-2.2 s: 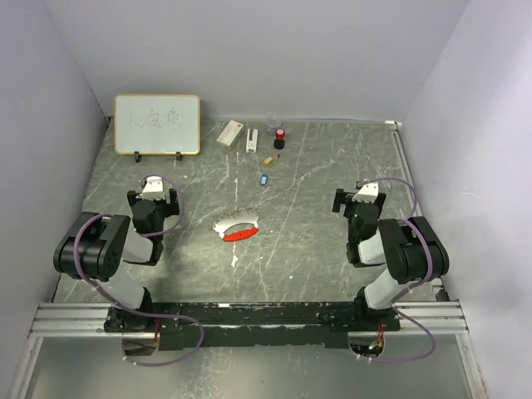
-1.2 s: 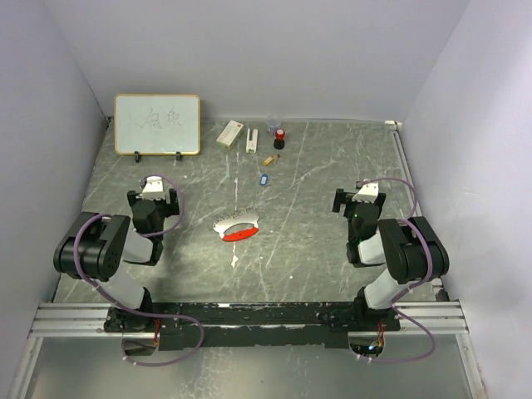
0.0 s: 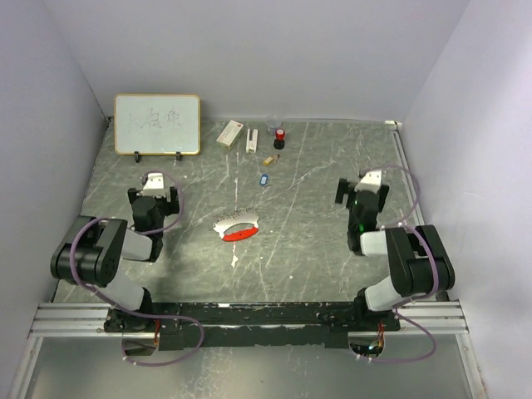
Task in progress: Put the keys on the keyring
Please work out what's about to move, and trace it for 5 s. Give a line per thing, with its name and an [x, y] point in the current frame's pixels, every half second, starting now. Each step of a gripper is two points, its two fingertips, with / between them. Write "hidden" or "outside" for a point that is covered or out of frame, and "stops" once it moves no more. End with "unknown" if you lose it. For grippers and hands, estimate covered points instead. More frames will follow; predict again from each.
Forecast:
robot's left gripper: [145, 193]/[171, 193] [150, 158]/[176, 152] [175, 169]/[196, 165] [197, 189]/[220, 189] [198, 190]/[219, 189] [206, 195]/[225, 195] [211, 200]/[227, 200] [212, 199]/[226, 200] [208, 205]/[222, 204] stops
robot's right gripper: [345, 185]/[373, 189] [325, 166]/[353, 167] [312, 173]/[338, 174] [271, 202]/[295, 198] [271, 198]/[285, 196] [271, 199]/[284, 198] [269, 206]/[280, 205] [266, 212]/[277, 211] [265, 191]/[276, 190] [265, 201]/[275, 200] [260, 210]/[268, 209]

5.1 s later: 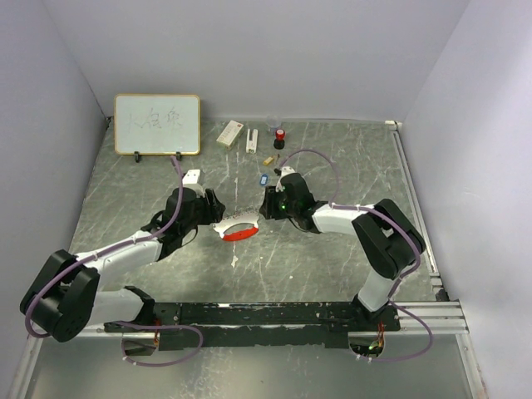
metal keyring holder with red handle: [237, 224] [237, 224] [237, 224] [237, 224] [241, 219] [247, 213] [252, 210] [250, 201] stops
robot's left gripper: [210, 206]/[224, 206] [210, 205]/[224, 205] [210, 206]/[224, 206] [210, 206]/[224, 206] [210, 205]/[224, 205] [211, 197]/[225, 197] [216, 191]/[229, 192] [229, 186]/[240, 190] [236, 180]/[246, 186] [242, 181]/[250, 188] [241, 180]/[250, 188]
robot's right gripper: [260, 210]/[268, 209] [258, 213]/[265, 212] [258, 215]/[263, 214] [260, 215]/[261, 215] [265, 210]/[265, 210] [266, 199]/[267, 199] [265, 200]/[266, 200] [260, 186]/[260, 186] [256, 184]/[257, 184] stops

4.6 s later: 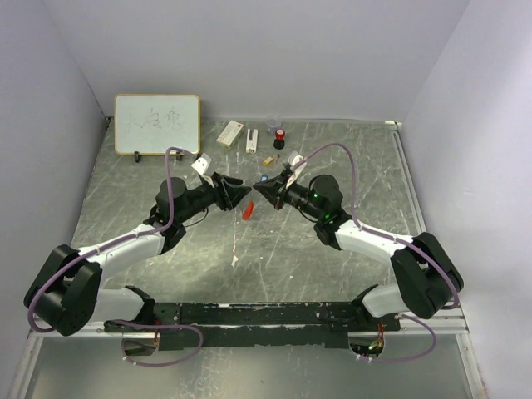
robot's left gripper: [242, 181]/[250, 188] [242, 181]/[251, 189] [249, 187]/[258, 197] [249, 185]/[259, 192] [251, 186]/[254, 187] [251, 183]/[257, 187] [252, 184]/[258, 188] [257, 186]/[257, 186] [253, 185]/[253, 185] [253, 186]/[253, 186] [259, 181]/[259, 181]
robot's right gripper: [254, 184]/[254, 184] [254, 181]/[254, 181] [254, 177]/[255, 176] [254, 177]/[255, 177] [256, 177]/[256, 177] [256, 181]/[257, 181] [256, 182]/[257, 182] [257, 183]/[259, 182] [263, 188]/[269, 184] [261, 185]/[265, 181] [256, 187]/[260, 183]

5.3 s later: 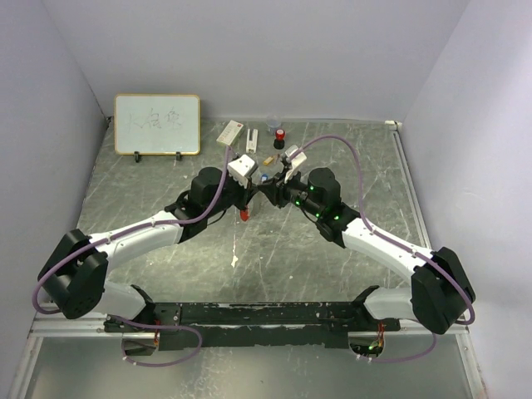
metal keyring holder with red handle: [248, 201] [246, 201] [248, 203] [251, 206] [251, 205] [247, 203] [238, 201] [235, 206] stops
robot's left gripper: [259, 188]/[259, 188] [258, 189]/[258, 189] [251, 195]/[251, 195] [261, 197]/[261, 197] [260, 196]/[260, 196] [256, 194]/[256, 194] [243, 193]/[243, 193] [241, 196]/[241, 196] stops
robot's right gripper: [258, 186]/[262, 183] [265, 180]/[269, 178] [264, 181]/[267, 180] [258, 186]/[261, 184] [259, 187]/[261, 185] [273, 173]/[277, 172] [267, 174]/[272, 174] [263, 182]/[267, 181] [262, 179]/[266, 178] [261, 182]/[266, 181] [263, 187]/[268, 186]

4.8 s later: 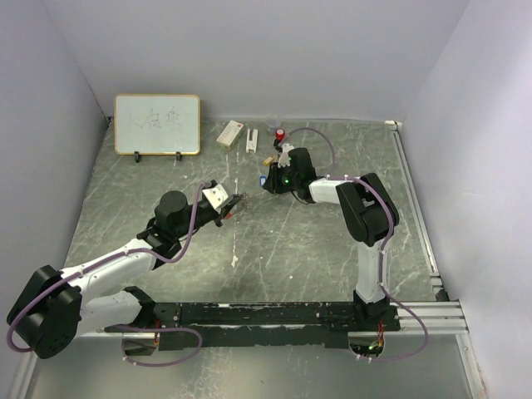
key with blue tag: [263, 180] [263, 180] [263, 180] [262, 181] [261, 184] [262, 190] [260, 199] [260, 194] [260, 193] hidden hidden
robot's right gripper: [263, 187]/[268, 186] [264, 185]/[268, 185] [262, 184]/[268, 183] [259, 182]/[265, 181] [262, 185]/[263, 184] [265, 190]/[266, 190] [265, 193]/[265, 193] [265, 190]/[266, 190] [264, 197]/[272, 195] [256, 194]/[264, 191] [257, 197]/[266, 193]

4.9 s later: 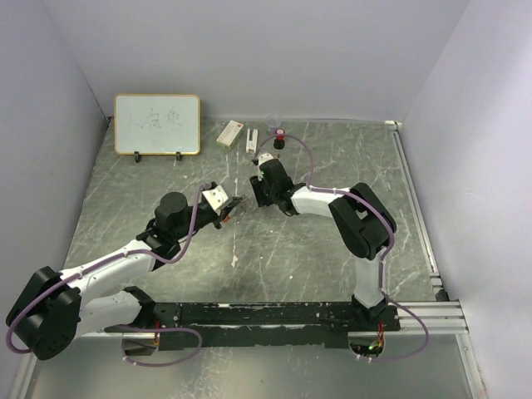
metal keyring holder with red handle: [234, 209] [234, 209] [234, 209] [235, 208] [235, 208] [236, 205] [237, 201] [239, 199] [241, 198] [244, 199] [246, 200]
key with blue tag: hidden [259, 192] hidden hidden [269, 180] [267, 184] [264, 189] [265, 194] stops
robot's left gripper: [240, 199]/[240, 199] [240, 199]/[240, 199] [240, 199]/[240, 199] [239, 199]/[239, 199] [239, 198]/[239, 198] [241, 199]/[241, 199] [245, 192]/[245, 192] [247, 189]/[247, 189] [250, 188]/[250, 188] [253, 191]/[253, 191] [258, 189]/[258, 189]
robot's right gripper: [257, 197]/[265, 194] [261, 196]/[268, 193] [266, 195]/[266, 195] [265, 187]/[266, 187] [274, 175]/[274, 175] [267, 172]/[267, 172] [267, 181]/[267, 181] [267, 186]/[267, 186] stops

